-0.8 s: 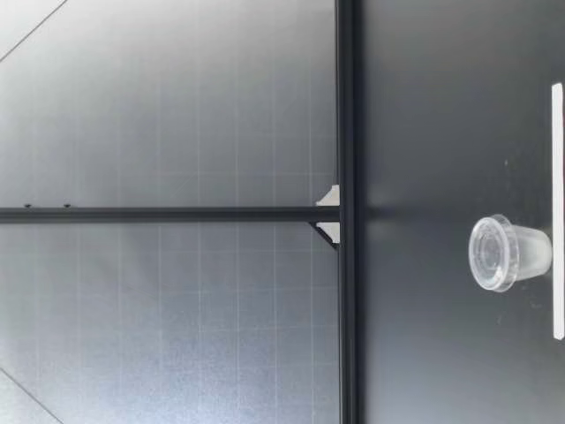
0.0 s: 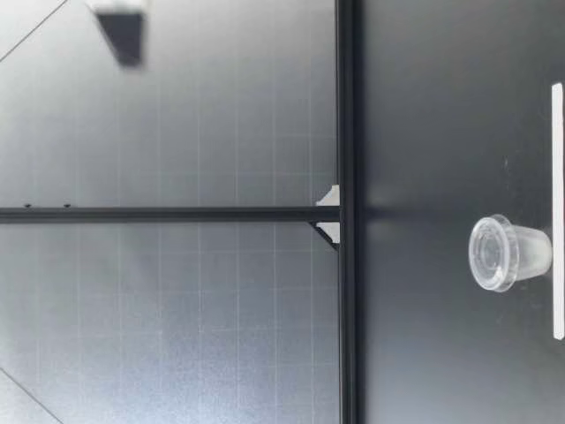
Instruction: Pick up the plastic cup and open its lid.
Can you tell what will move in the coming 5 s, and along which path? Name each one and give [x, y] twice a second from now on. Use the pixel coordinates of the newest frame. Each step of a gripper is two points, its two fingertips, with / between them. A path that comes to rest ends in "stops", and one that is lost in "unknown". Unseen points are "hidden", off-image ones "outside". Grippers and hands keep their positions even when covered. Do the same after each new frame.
clear plastic cup: [516, 253] [516, 253] [516, 253] [516, 253] [516, 253] [514, 259] [514, 264] [512, 266] [369, 242] [266, 227] [252, 230]
clear plastic lid: [493, 253] [493, 253] [493, 253] [493, 253] [493, 253] [506, 243] [509, 245] [506, 248] [353, 229] [242, 218] [227, 222]
robot's left gripper: outside [393, 398]/[398, 402] [459, 344]/[512, 366] [466, 303]/[520, 319] [483, 277]/[539, 288] [485, 274]/[539, 285] [488, 265]/[543, 274] [502, 268]/[535, 274] [343, 235]/[358, 237] [238, 229]/[232, 230] [226, 231]/[216, 233]
robot's right gripper: [103, 44]/[103, 44] [254, 170]/[254, 170] [368, 231]/[368, 231] [410, 244]/[410, 244] [442, 236]/[442, 236] [478, 217]/[478, 217] [487, 235]/[487, 235] [471, 226]/[471, 226] [44, 106]/[44, 106] [162, 102]/[103, 121] [225, 160]/[139, 169]

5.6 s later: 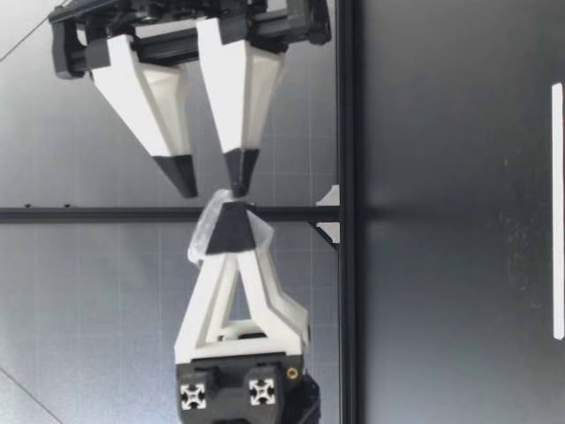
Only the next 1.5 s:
clear plastic cup: [236, 232] [224, 254] [212, 276] [203, 293]
clear plastic lid: [208, 226] [302, 223] [395, 220] [470, 218]
robot's left gripper: [229, 234]/[219, 237] [241, 240]/[234, 244] [209, 275]/[208, 283] [194, 293]/[192, 303]
robot's right gripper: [223, 176]/[140, 181] [133, 137]/[60, 132] [165, 124]/[151, 136] [153, 124]/[169, 135]

